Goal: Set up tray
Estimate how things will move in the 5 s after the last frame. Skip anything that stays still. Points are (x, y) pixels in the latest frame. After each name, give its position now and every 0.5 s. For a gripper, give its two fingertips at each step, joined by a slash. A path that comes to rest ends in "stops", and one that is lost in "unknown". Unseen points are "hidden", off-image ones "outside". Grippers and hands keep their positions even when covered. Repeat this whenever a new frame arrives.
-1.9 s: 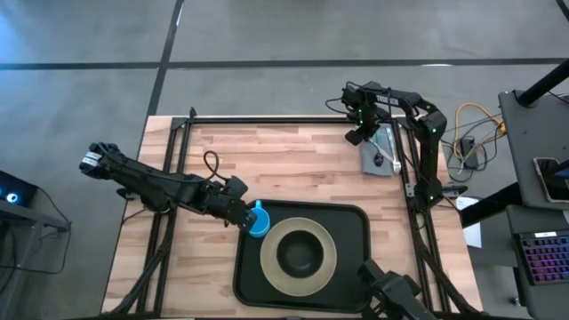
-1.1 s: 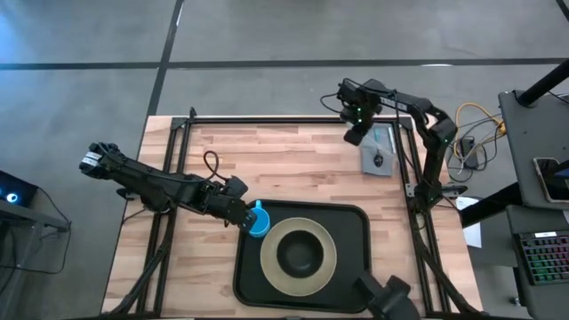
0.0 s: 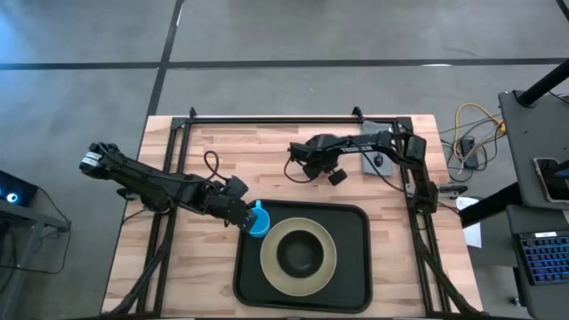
spoon with teal handle: (378, 150) (378, 150) (378, 150) (378, 150) (378, 150) (378, 150) (377, 152) (376, 154) (369, 156) (357, 152) (346, 149)
gray napkin: (377, 149) (377, 149) (377, 149) (377, 149) (377, 149) (377, 149) (377, 152) (375, 155) (369, 158) stops
robot's right gripper: (327, 163)/(326, 162) (323, 162)/(321, 157) (319, 158)/(325, 152) (355, 154)/(361, 150) (373, 150)/(379, 149) (375, 147)/(380, 147) (377, 151)/(380, 150) (372, 159)/(375, 158) (368, 158)/(368, 158) (351, 145)/(351, 145) (323, 150)/(323, 150)

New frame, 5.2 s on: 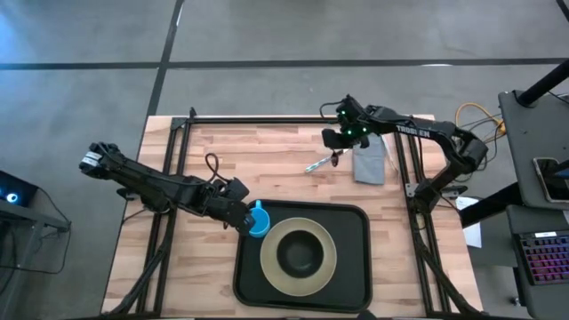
fork with teal handle: (389, 153) (389, 153) (389, 153) (389, 153) (389, 153) (389, 153) (389, 153) (390, 159) (389, 178) (385, 190) (381, 203)
gray napkin: (369, 158) (369, 158) (369, 158) (369, 158) (369, 158) (370, 158) (370, 159) (367, 168) (365, 189) (357, 218) (349, 246)
robot's left gripper: (247, 206)/(252, 212) (247, 204)/(252, 210) (255, 202)/(260, 207) (259, 201)/(264, 205) (258, 200)/(263, 205) (258, 201)/(263, 206) (258, 201)/(263, 207) (258, 205)/(262, 211) (257, 206)/(261, 212) (255, 208)/(259, 214) (253, 213)/(257, 219)
robot's right gripper: (331, 148)/(331, 148) (342, 142)/(342, 142) (337, 148)/(337, 148) (332, 143)/(338, 140) (350, 164)/(360, 159) (357, 173)/(366, 168) (361, 174)/(362, 173) (359, 180)/(359, 180) (367, 196)/(367, 196) (350, 246)/(350, 246) (336, 275)/(336, 275)

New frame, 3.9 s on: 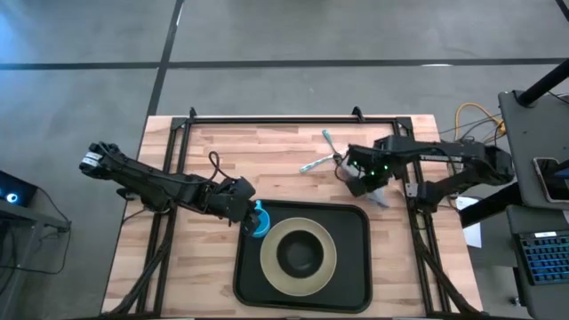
fork with teal handle: (390, 175) (386, 188) (381, 200) (379, 208) (379, 208) hidden (379, 208) stops
gray napkin: (366, 183) (358, 212) (351, 241) (347, 257) stops
robot's left gripper: (257, 206)/(261, 212) (255, 207)/(259, 213) (254, 212)/(257, 219) (252, 218)/(255, 225) (252, 218)/(255, 225) (252, 218)/(255, 225) (251, 219)/(255, 226) (252, 217)/(255, 223) (253, 212)/(257, 218) stops
robot's right gripper: (369, 191)/(369, 191) (352, 234)/(352, 234) (339, 274)/(339, 274) (329, 276)/(331, 276) (329, 278)/(336, 274) (331, 237)/(337, 231) (363, 212)/(364, 204) (368, 204)/(369, 196) (340, 170)/(345, 167) (324, 161)/(324, 155) (319, 168)/(318, 161)

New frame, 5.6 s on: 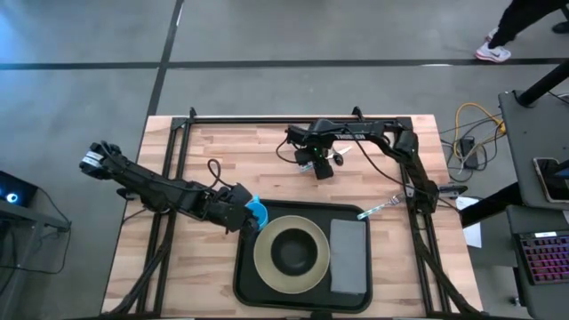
knife with teal handle: (325, 159) (327, 164) (328, 166) hidden (352, 213) (355, 234) (358, 260) (349, 263) stops
spoon with teal handle: (333, 148) (333, 149) (335, 160) (338, 151) stops
robot's right gripper: (319, 165)/(317, 160) (318, 169)/(318, 168) (319, 168)/(319, 168) (322, 168)/(321, 168) (337, 209)/(336, 209) (368, 257)/(367, 257) (364, 270)/(363, 270) (349, 273)/(348, 273) (347, 272)/(345, 272) (346, 267)/(340, 265) (340, 215)/(339, 209)

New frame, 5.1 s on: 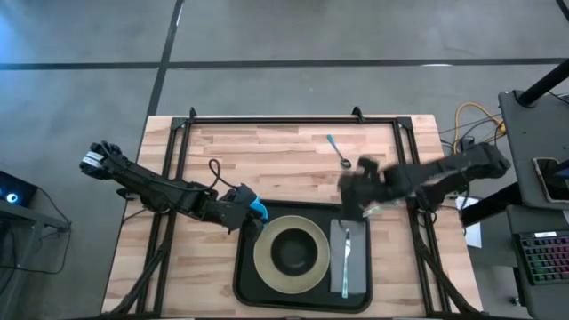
spoon with teal handle: (339, 153) (339, 153) (339, 153) (339, 153) (339, 153) (340, 154) hidden hidden (369, 250) (359, 264) (354, 264)
robot's left gripper: (264, 215)/(268, 220) (266, 215)/(270, 221) (269, 193)/(274, 197) (268, 187)/(273, 190) (267, 186)/(272, 189) (266, 185)/(271, 189) (266, 188)/(271, 192) (266, 192)/(270, 198) (266, 195)/(270, 200) (267, 208)/(272, 212) (272, 220)/(276, 224)
robot's right gripper: (344, 193)/(346, 187) (351, 155)/(355, 152) (343, 154)/(345, 152) (338, 157)/(342, 153) (334, 153)/(337, 151) (339, 157)/(339, 156) (352, 170)/(352, 170) (368, 207)/(368, 207) (374, 253)/(374, 252) (362, 267)/(362, 267) (357, 266)/(357, 266)

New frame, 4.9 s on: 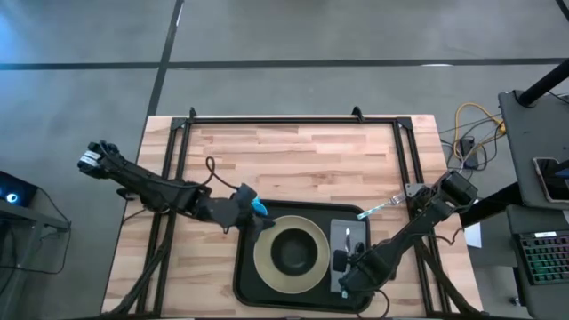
robot's right gripper: (358, 267)/(358, 267) (357, 262)/(355, 262) (353, 255)/(347, 253) (349, 228)/(351, 223) (364, 204)/(367, 201) (378, 213)/(378, 208) (376, 215)/(375, 210) (376, 214)/(375, 209) (374, 213)/(374, 212) (359, 215)/(358, 214) (345, 256)/(345, 256)

